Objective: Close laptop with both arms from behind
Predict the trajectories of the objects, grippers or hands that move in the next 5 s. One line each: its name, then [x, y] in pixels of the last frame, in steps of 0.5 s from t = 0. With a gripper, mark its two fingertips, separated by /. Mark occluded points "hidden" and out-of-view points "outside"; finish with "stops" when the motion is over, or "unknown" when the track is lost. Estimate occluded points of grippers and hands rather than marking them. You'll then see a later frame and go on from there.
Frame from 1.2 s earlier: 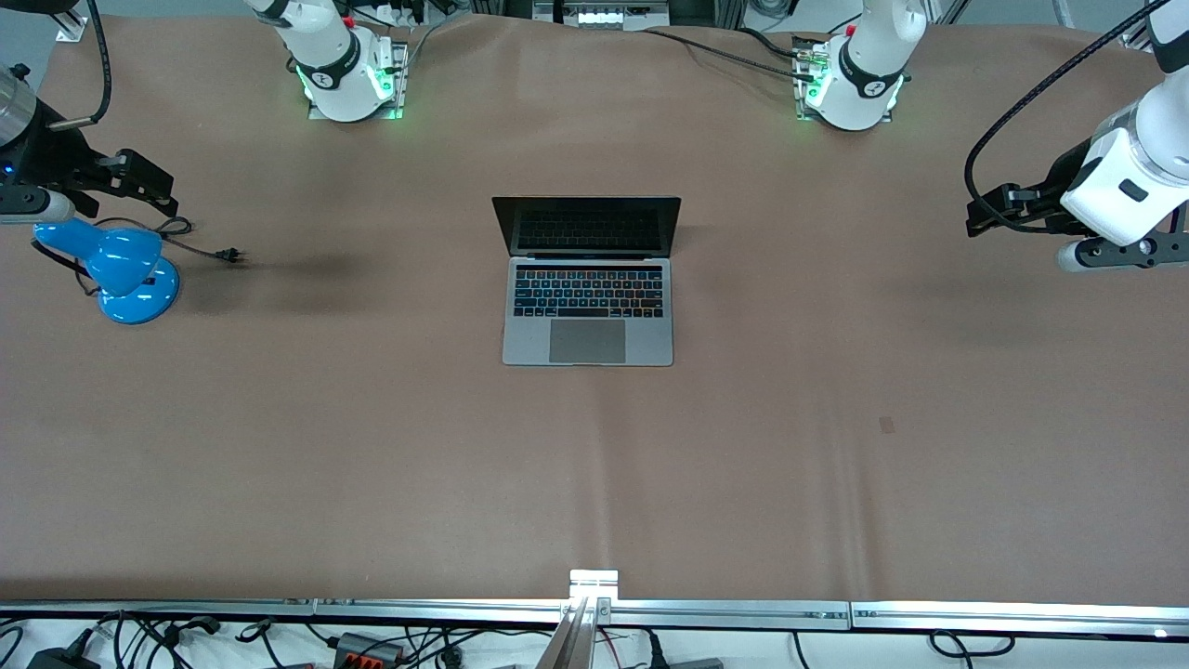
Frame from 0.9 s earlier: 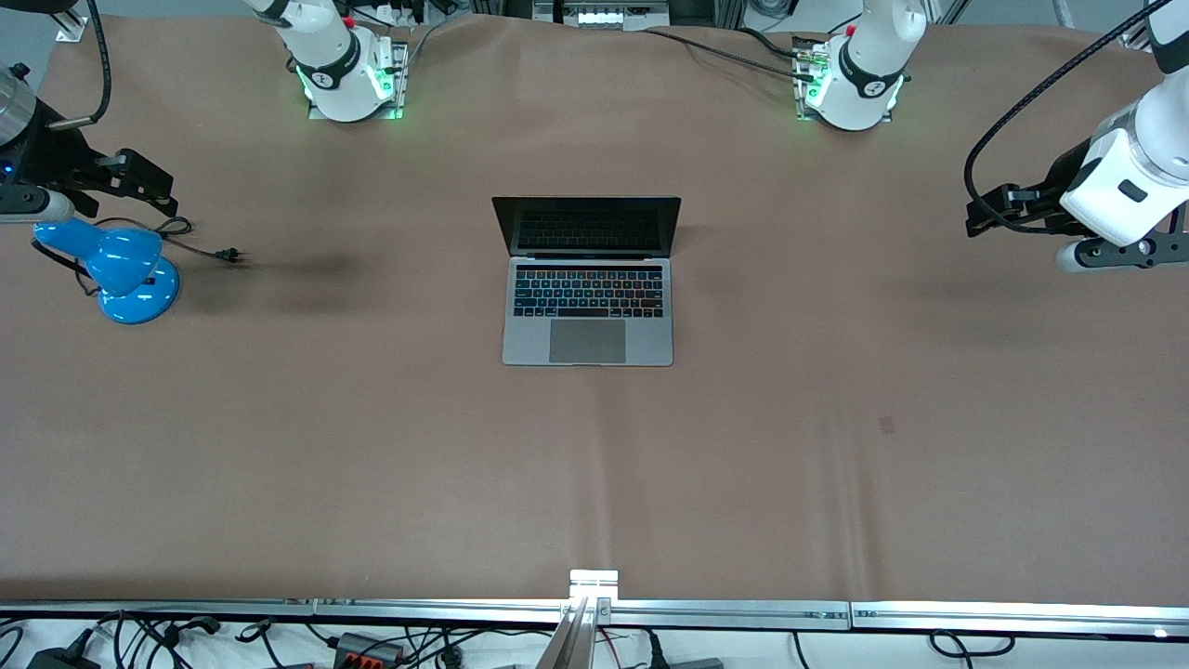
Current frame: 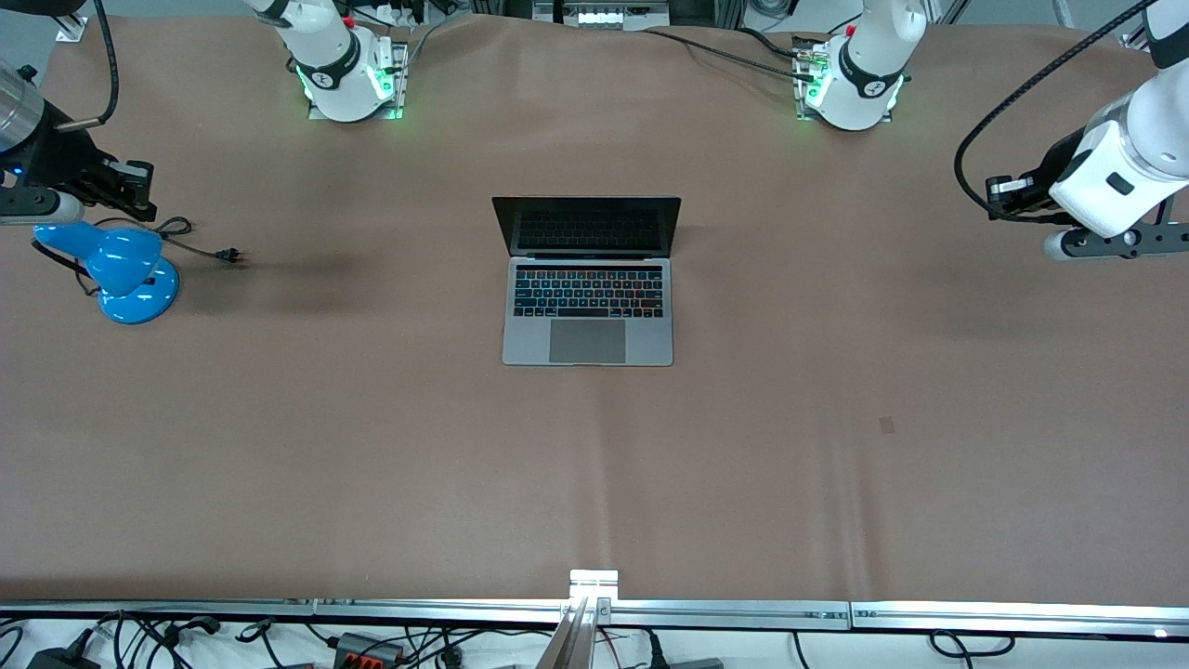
silver laptop: [587, 281] [587, 281] [587, 281] [587, 281] [587, 281] [587, 291] [587, 303] stops
robot's left gripper: [989, 214]/[1001, 213] [961, 206]/[961, 206] [793, 195]/[794, 196] [690, 164]/[691, 164] [661, 187]/[662, 187] [651, 209]/[651, 209] [651, 233]/[651, 233] [657, 269]/[657, 269] [658, 292]/[658, 292] [658, 303]/[659, 303] [660, 307]/[660, 307]
robot's right gripper: [145, 215]/[153, 215] [229, 209]/[230, 209] [353, 185]/[354, 185] [455, 153]/[455, 153] [497, 160]/[497, 160] [514, 186]/[514, 186] [519, 213]/[520, 213] [523, 264]/[523, 264] [520, 310]/[521, 310] [524, 332]/[525, 332] [525, 333]/[525, 333]

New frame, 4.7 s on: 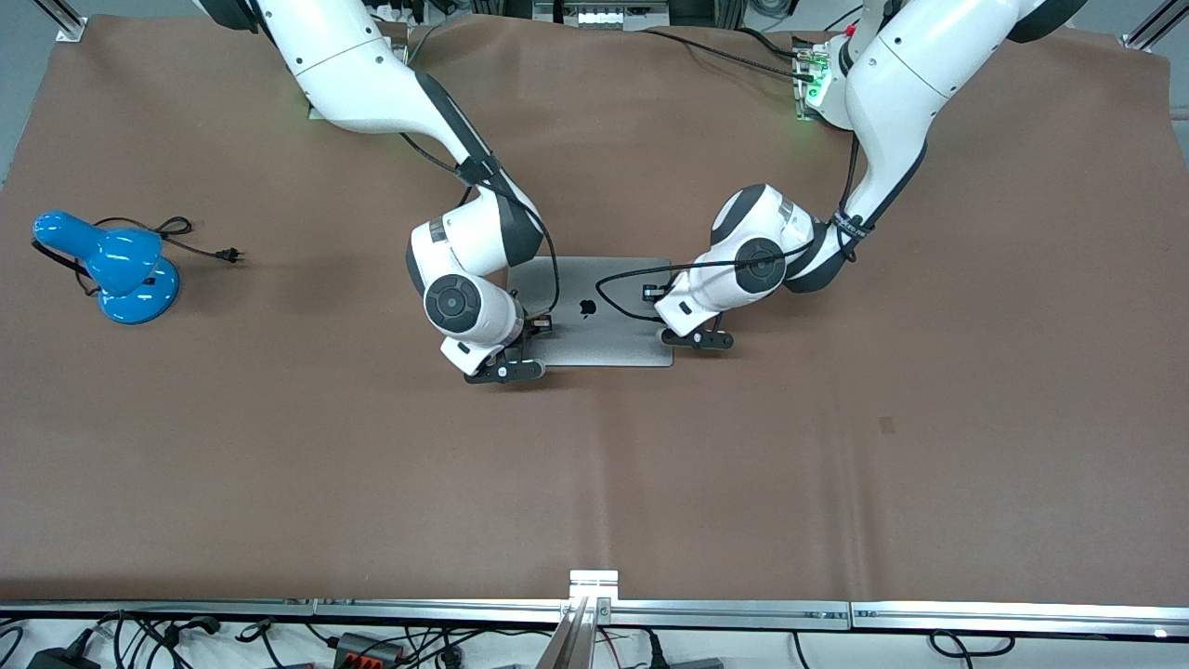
robot's left gripper: [658, 303]/[658, 303] [675, 301]/[676, 301] [766, 273]/[767, 273] [902, 254]/[902, 254] [952, 230]/[986, 232] [960, 228]/[1030, 230] [968, 230]/[1040, 231] stops
robot's right gripper: [525, 332]/[525, 332] [519, 340]/[520, 340] [447, 357]/[448, 357] [319, 348]/[329, 347] [180, 332]/[238, 336] [70, 332]/[139, 334] [72, 301]/[144, 302] [78, 286]/[151, 286] [75, 284]/[149, 284] [93, 265]/[164, 266] [96, 229]/[166, 230]

